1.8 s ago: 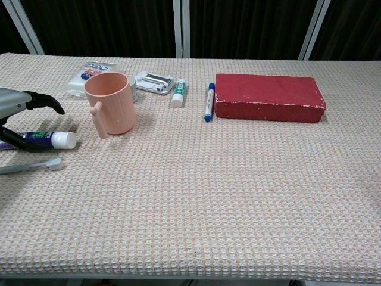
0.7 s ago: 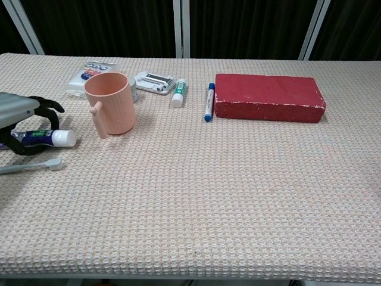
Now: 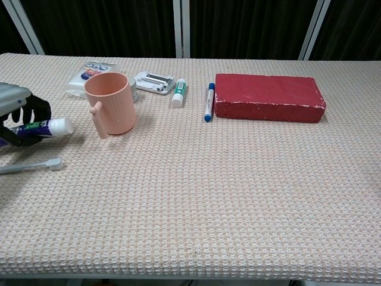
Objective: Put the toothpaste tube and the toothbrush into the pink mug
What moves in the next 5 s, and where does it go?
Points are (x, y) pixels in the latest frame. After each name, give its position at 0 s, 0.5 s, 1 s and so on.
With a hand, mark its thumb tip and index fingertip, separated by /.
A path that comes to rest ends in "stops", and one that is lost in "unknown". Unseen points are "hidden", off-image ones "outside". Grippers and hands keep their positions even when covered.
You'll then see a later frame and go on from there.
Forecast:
purple toothpaste tube with white cap: (31, 132) (21, 70) (48, 26) (92, 25) (108, 53) (104, 60) (101, 65) (101, 71) (101, 82) (99, 87) (98, 88)
five-fingered robot hand: (42, 138)/(46, 120) (29, 77)/(24, 49) (56, 23)/(47, 8) (99, 19)/(89, 5) (115, 47)/(105, 25) (109, 55)/(98, 31) (106, 61)/(94, 36) (106, 68)/(96, 43) (106, 76)/(106, 53) (99, 57)/(95, 23) (49, 61)/(48, 29)

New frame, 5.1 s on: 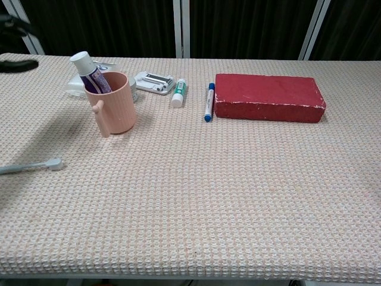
light grey toothbrush: (20, 168) (20, 168) (20, 168) (20, 168) (18, 167) (13, 160) (3, 107) hidden hidden (67, 7) (89, 28)
five-fingered robot hand: (37, 64)/(37, 33) (0, 167)/(9, 145) (0, 171)/(9, 156) (7, 175)/(14, 163) (10, 174)/(12, 164) (9, 167)/(9, 158) outside outside outside (67, 4)/(62, 3) (95, 26)/(86, 17)

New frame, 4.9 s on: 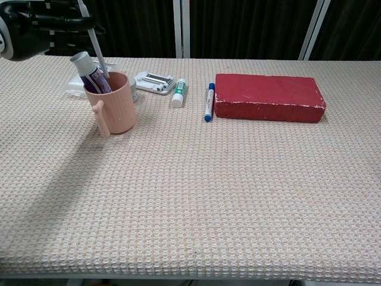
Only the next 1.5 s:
light grey toothbrush: (89, 24) (90, 43) (89, 87) (88, 88)
five-fingered robot hand: (95, 22)/(86, 14) (95, 41)/(87, 31) (93, 44)/(98, 19) outside

